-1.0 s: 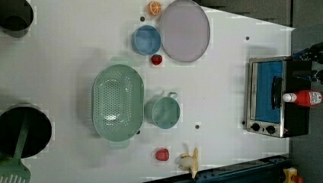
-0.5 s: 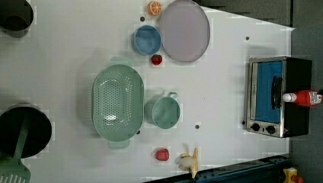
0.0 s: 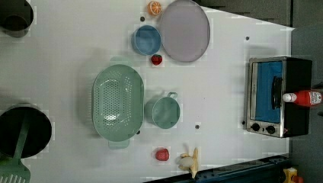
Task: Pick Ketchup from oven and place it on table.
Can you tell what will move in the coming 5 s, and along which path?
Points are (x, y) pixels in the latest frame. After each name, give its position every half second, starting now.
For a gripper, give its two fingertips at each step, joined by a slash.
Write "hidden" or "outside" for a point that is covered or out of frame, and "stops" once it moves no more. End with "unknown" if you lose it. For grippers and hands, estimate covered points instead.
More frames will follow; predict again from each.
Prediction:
red ketchup bottle: (304, 98) (304, 98) (304, 98) (304, 98) (302, 99) (313, 98) (321, 93) (306, 70) (239, 95) (214, 96) (207, 88)
robot gripper: outside outside outside outside (310, 88)/(309, 111) (318, 89)/(317, 109) outside (302, 54)/(314, 75) (235, 84)/(247, 98) (210, 86)/(222, 99) (212, 74)/(223, 90)

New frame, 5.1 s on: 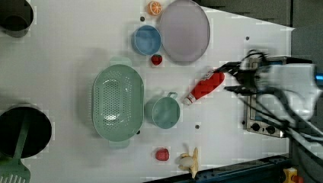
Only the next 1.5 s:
robot gripper: (213, 71)/(224, 88) (297, 37)/(307, 61) (296, 63)/(316, 86) (294, 69)/(307, 92)

